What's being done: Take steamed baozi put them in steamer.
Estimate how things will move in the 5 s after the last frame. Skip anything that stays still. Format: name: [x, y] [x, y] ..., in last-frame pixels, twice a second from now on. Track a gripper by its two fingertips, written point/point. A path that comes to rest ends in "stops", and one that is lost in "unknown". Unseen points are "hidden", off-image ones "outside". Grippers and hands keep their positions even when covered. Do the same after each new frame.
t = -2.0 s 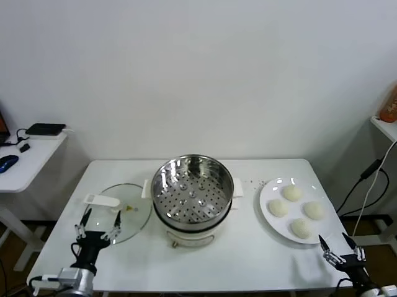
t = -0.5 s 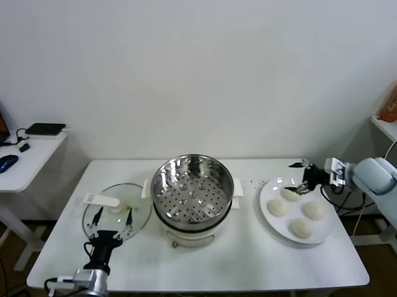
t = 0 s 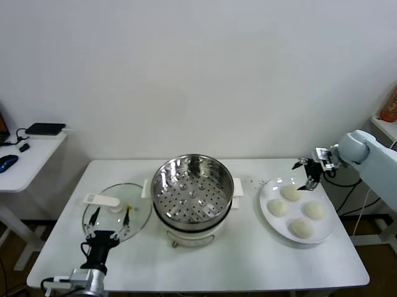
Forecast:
white baozi: [292, 192] [292, 192] [292, 192] [292, 192] [291, 192] [291, 192] [272, 169] [253, 147] [230, 146] [206, 159] [187, 171]
robot's left gripper: [98, 205]/[127, 207] [94, 206]/[123, 207] [92, 207]/[121, 208] [92, 209]/[120, 209] [91, 210]/[120, 210] [91, 211]/[119, 211] [90, 211]/[119, 211] [92, 211]/[121, 212] [92, 209]/[121, 210] [90, 211]/[119, 212] [89, 214]/[118, 214]
robot's right gripper: [294, 168]/[300, 189] [292, 173]/[299, 192] [290, 179]/[297, 198] [290, 182]/[296, 201] [290, 184]/[295, 200] [291, 183]/[296, 198] [285, 164]/[292, 180] [246, 133]/[258, 149] [201, 139]/[218, 150] [182, 161]/[201, 167] [180, 169]/[198, 173]

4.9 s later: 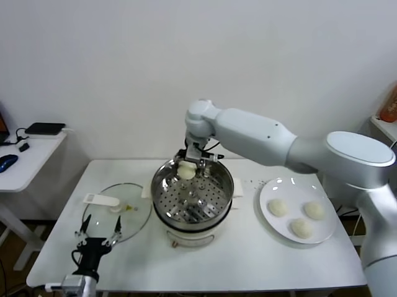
robot's left gripper: [89, 213]/[118, 214] [89, 215]/[118, 215] [90, 215]/[119, 216] [91, 215]/[120, 216] [94, 214]/[123, 216] [96, 214]/[125, 216] [96, 215]/[124, 217] [96, 216]/[125, 218] stops
robot's right gripper: [179, 168]/[197, 173] [182, 171]/[200, 174] [180, 172]/[202, 176] [190, 161]/[213, 166] [234, 143]/[251, 160] [280, 157]/[288, 178] [284, 181]/[291, 201] [280, 193]/[287, 212] [275, 195]/[282, 214] stops

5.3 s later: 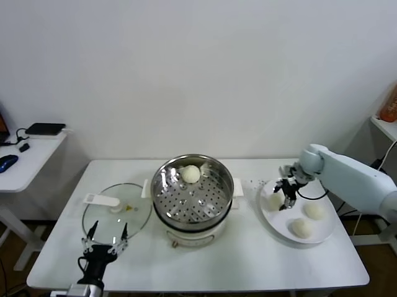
white baozi: [277, 201] [261, 173] [229, 152] [195, 158] [177, 177] [171, 191] [170, 194] stops
robot's left gripper: [97, 219]/[125, 221] [99, 216]/[127, 218] [99, 214]/[127, 216] stops
robot's right gripper: [275, 190]/[280, 206] [256, 160]/[260, 177] [224, 138]/[228, 156] [186, 151]/[190, 169] [175, 171]/[179, 189] [170, 182]/[174, 200] [169, 184]/[173, 203] [173, 177]/[179, 197] [216, 160]/[224, 181] [275, 168]/[285, 189] [301, 194]/[313, 216]

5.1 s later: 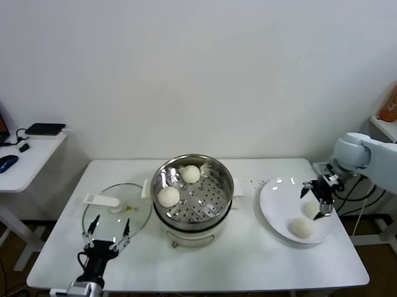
white baozi: [301, 228] [301, 228] [301, 228] [301, 228] [301, 227] [298, 219] [284, 195] [243, 163] [203, 173] [198, 191] [192, 209]
robot's right gripper: [303, 198]/[315, 220] [303, 212]/[315, 234] [299, 215]/[310, 237] [298, 216]/[309, 237] [297, 217]/[306, 236] [296, 215]/[305, 233] [276, 185]/[289, 202] [233, 158]/[253, 168] [193, 173]/[215, 174] [181, 198]/[203, 197] [183, 208]/[205, 206]

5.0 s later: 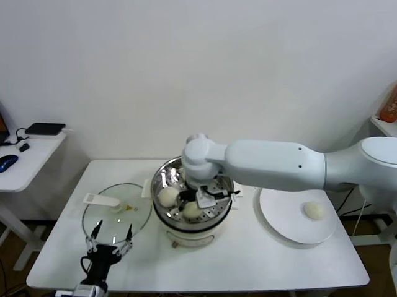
robot's left gripper: [101, 218]/[130, 222] [102, 218]/[130, 221] [102, 217]/[131, 221] [103, 217]/[132, 221] [106, 216]/[134, 220] [111, 213]/[140, 218] [113, 213]/[141, 218] [113, 214]/[141, 219] stops
robot's right gripper: [183, 208]/[205, 206] [185, 211]/[207, 208] [183, 212]/[208, 207] [183, 196]/[209, 193] [215, 164]/[239, 176] [283, 155]/[297, 176] [321, 179]/[331, 201] [326, 195]/[336, 216] [316, 198]/[324, 218] [311, 198]/[318, 219] [311, 201]/[318, 218]

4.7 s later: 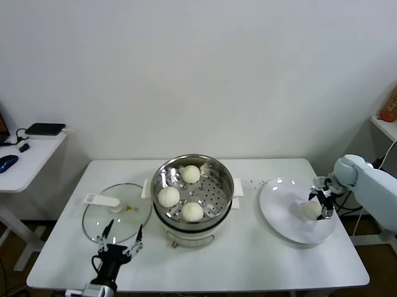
white baozi: [315, 210] [314, 209] [304, 191] [259, 158] [216, 160] [210, 178] [214, 186] [214, 189] stops
robot's right gripper: [310, 199]/[318, 219] [311, 201]/[317, 217] [303, 186]/[308, 203] [263, 153]/[265, 169] [219, 151]/[221, 168] [210, 170]/[213, 187] [214, 178]/[217, 194] [215, 179]/[218, 197] [210, 171]/[213, 191] [213, 157]/[215, 178] [229, 133]/[222, 155]

